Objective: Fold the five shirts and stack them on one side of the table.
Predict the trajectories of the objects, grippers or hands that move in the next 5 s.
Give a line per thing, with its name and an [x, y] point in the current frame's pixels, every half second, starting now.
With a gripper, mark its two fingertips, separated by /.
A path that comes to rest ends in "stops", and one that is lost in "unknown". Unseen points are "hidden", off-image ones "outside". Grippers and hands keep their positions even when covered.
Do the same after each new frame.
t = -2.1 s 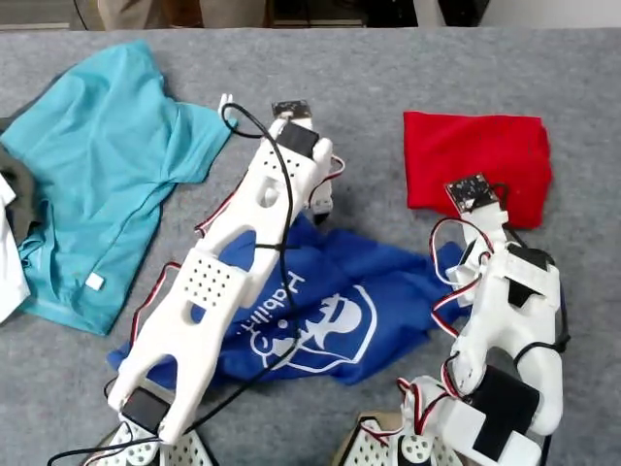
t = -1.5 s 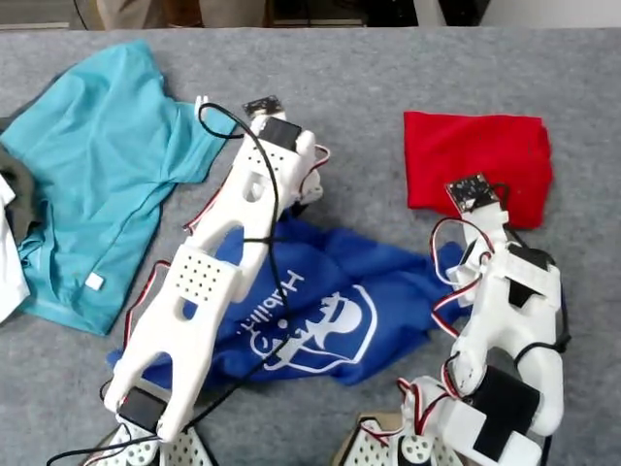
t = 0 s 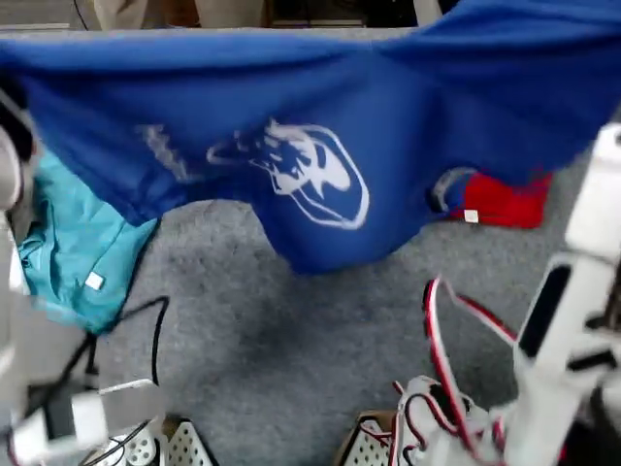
blue printed T-shirt: [328, 131] [354, 293] [364, 273] [369, 263] [362, 306] [349, 307] [330, 227] [307, 222] [303, 215] [299, 202] [302, 221]
left gripper: [2, 74]/[0, 78] [0, 274]/[0, 278] [12, 265]/[7, 271] [11, 281]/[6, 285] [0, 317]/[0, 322] [7, 275]/[3, 280] [53, 157]/[43, 160] [120, 114]/[110, 116] [141, 96]/[133, 98] [148, 92]/[141, 92] [153, 129]/[146, 129]
right gripper: outside outside outside outside outside [615, 254]/[619, 257] [547, 62]/[554, 62] [430, 26]/[439, 22] [408, 33]/[416, 30] [411, 29]/[419, 27] [421, 69]/[429, 67]

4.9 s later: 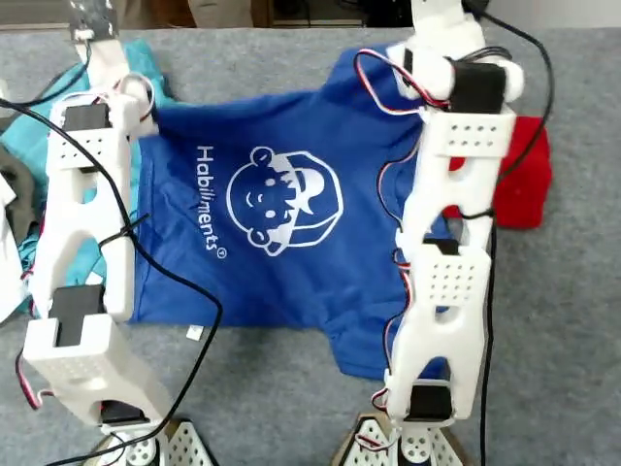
blue printed T-shirt: [301, 216] [307, 243] [309, 262] [308, 268] [305, 269] stops
left gripper: [151, 116]/[145, 116] [167, 186]/[159, 186] [176, 254]/[168, 254] [162, 284]/[151, 284] [150, 272]/[132, 272] [144, 258]/[120, 258] [162, 235]/[139, 235] [166, 231]/[143, 231] [156, 233]/[136, 233] [156, 233]/[136, 233] [150, 232]/[131, 232]
right gripper: [417, 60]/[425, 58] [429, 128]/[437, 125] [433, 230]/[440, 226] [438, 298]/[446, 290] [435, 315]/[447, 300] [424, 322]/[439, 303] [378, 292]/[395, 275] [365, 345]/[382, 328] [373, 328]/[388, 311] [351, 367]/[365, 348] [362, 367]/[373, 348]

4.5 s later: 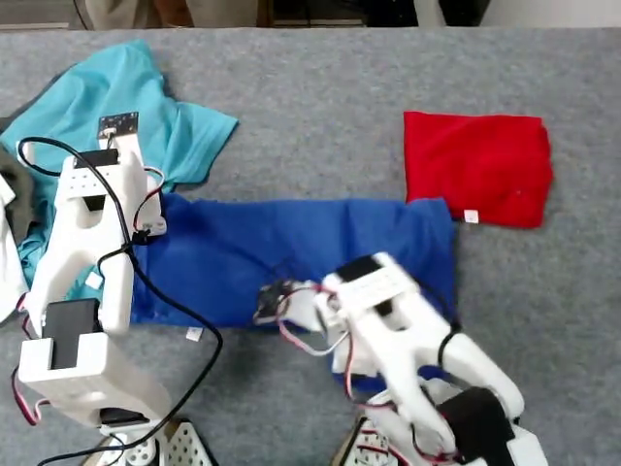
blue printed T-shirt: [304, 272] [303, 272] [302, 272] [302, 272] [302, 272] [294, 264] [286, 256] [280, 252] stops
left gripper: [156, 233]/[136, 233] [150, 232]/[131, 232] [144, 231]/[126, 231] [140, 229]/[123, 229] [136, 227]/[120, 227] [135, 224]/[119, 224] [134, 221]/[118, 221] [136, 221]/[120, 221] [141, 221]/[126, 221] stops
right gripper: [351, 367]/[365, 348] [362, 367]/[373, 348] [373, 367]/[380, 348] [371, 363]/[376, 350] [369, 359]/[373, 353] [363, 310]/[368, 304] [356, 259]/[361, 253] [354, 222]/[360, 213] [366, 254]/[376, 238] [383, 277]/[393, 257] [390, 242]/[400, 224]

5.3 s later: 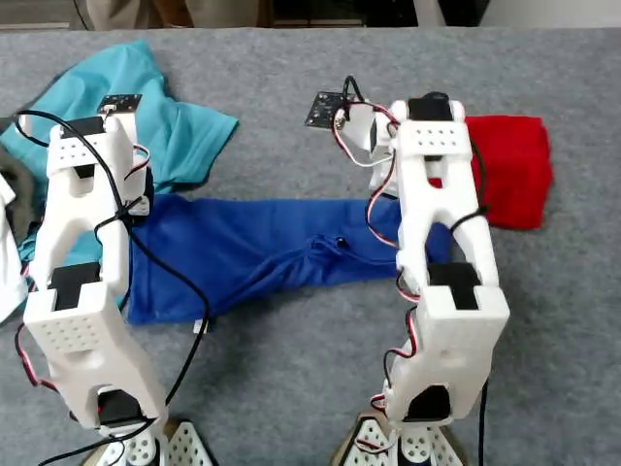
right gripper: [386, 198]/[398, 183] [373, 272]/[382, 254] [370, 239]/[379, 223] [367, 206]/[376, 192] [363, 237]/[373, 222] [358, 260]/[368, 246] [353, 250]/[362, 240] [349, 257]/[356, 249] [350, 297]/[358, 288] [359, 287]/[369, 272] [387, 291]/[397, 275]

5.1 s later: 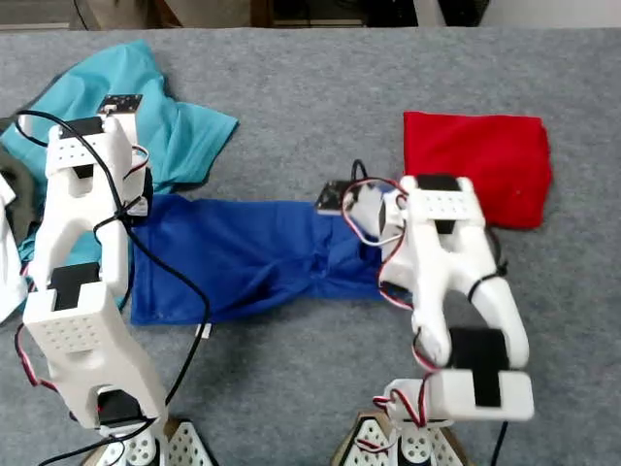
blue printed T-shirt: [281, 254] [281, 254] [281, 254] [281, 254] [281, 254] [283, 252] [284, 251] [284, 251] [288, 249] [291, 247] [302, 245]
left gripper: [145, 221]/[129, 221] [143, 222]/[127, 222] [143, 222]/[127, 222] [136, 228]/[120, 229] [129, 234]/[113, 235] [106, 244]/[88, 247] [118, 276]/[93, 276] [158, 260]/[128, 258] [160, 246]/[138, 244] [162, 231]/[147, 230] [188, 221]/[180, 220]
right gripper: [394, 293]/[404, 278] [356, 264]/[368, 249] [335, 207]/[348, 193] [335, 223]/[349, 209] [335, 239]/[349, 224] [365, 206]/[382, 192] [423, 204]/[446, 196] [429, 274]/[452, 268] [434, 274]/[457, 269] [439, 275]/[462, 271] [459, 282]/[482, 279]

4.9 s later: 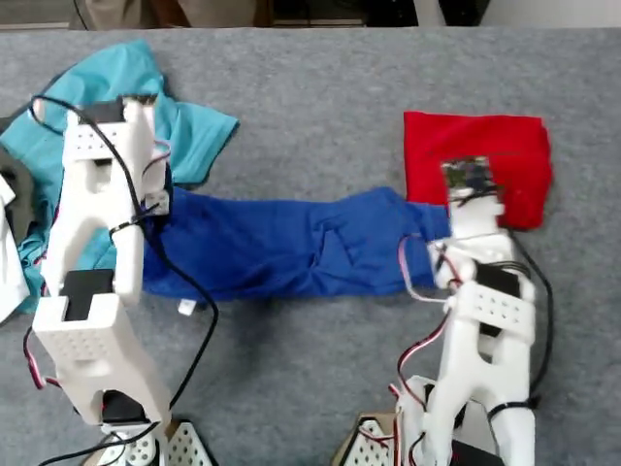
blue printed T-shirt: [294, 246] [335, 244] [363, 242] [374, 239] [374, 240] [374, 240] [374, 240] [374, 240] [375, 241] [375, 241] [376, 249]
left gripper: [163, 219]/[155, 219] [288, 227]/[281, 224] [399, 254]/[392, 250] [439, 248]/[415, 223] [434, 212]/[400, 191] [254, 115]/[221, 111] [223, 200]/[191, 196] [217, 247]/[186, 242] [247, 235]/[221, 230] [278, 224]/[255, 218] [292, 217]/[272, 212]
right gripper: [442, 276]/[466, 272] [525, 305]/[546, 309] [572, 324]/[592, 334] [572, 324]/[592, 334] [567, 318]/[586, 328] [433, 241]/[454, 227] [424, 249]/[440, 231] [414, 252]/[425, 232] [400, 246]/[409, 229] [386, 239]/[394, 226] [383, 259]/[390, 249]

